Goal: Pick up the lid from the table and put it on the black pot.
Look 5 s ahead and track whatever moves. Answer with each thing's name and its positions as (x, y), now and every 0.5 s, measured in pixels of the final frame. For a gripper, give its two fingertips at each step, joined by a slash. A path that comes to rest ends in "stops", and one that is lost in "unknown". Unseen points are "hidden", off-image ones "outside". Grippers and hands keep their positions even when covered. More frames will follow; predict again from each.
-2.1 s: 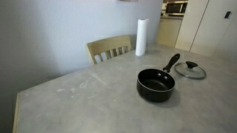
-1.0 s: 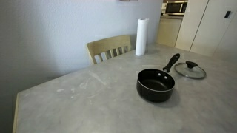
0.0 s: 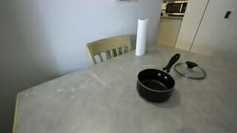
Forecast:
gripper: outside outside outside outside/(227, 45) (230, 47)/(221, 51) (216, 48)/(207, 53) (201, 53)/(193, 56) (197, 50)/(194, 56) (197, 52)/(195, 58) (197, 59)/(194, 65) (192, 60)/(187, 66)

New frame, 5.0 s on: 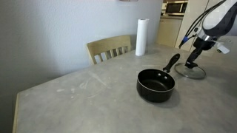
glass lid with black knob: (190, 70) (190, 70) (191, 68) (194, 56) (195, 43) (189, 41) (178, 47) (173, 47) (174, 45) stops
gripper: (192, 60)/(187, 66) (190, 62)/(186, 67) (190, 61)/(187, 64) (193, 49)/(190, 52) (194, 33)/(192, 36) (187, 34)/(184, 37) (175, 40)/(172, 43) (171, 39)/(168, 42) (171, 38)/(170, 41) (173, 37)/(172, 40) (173, 37)/(172, 40)

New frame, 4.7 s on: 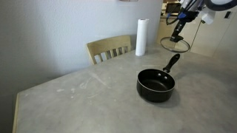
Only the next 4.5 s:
glass lid with black knob: (175, 44) (173, 44) (169, 45) (163, 47) (160, 54) (158, 62) (158, 69) (157, 75) (156, 78) (155, 78)
gripper: (173, 37)/(172, 40) (173, 37)/(171, 40) (166, 36)/(165, 40) (160, 39)/(159, 42) (153, 44)/(152, 48) (154, 53)/(152, 56) (153, 61)/(151, 66) (153, 66)/(151, 70) (152, 68)/(150, 73) (152, 65)/(148, 73)

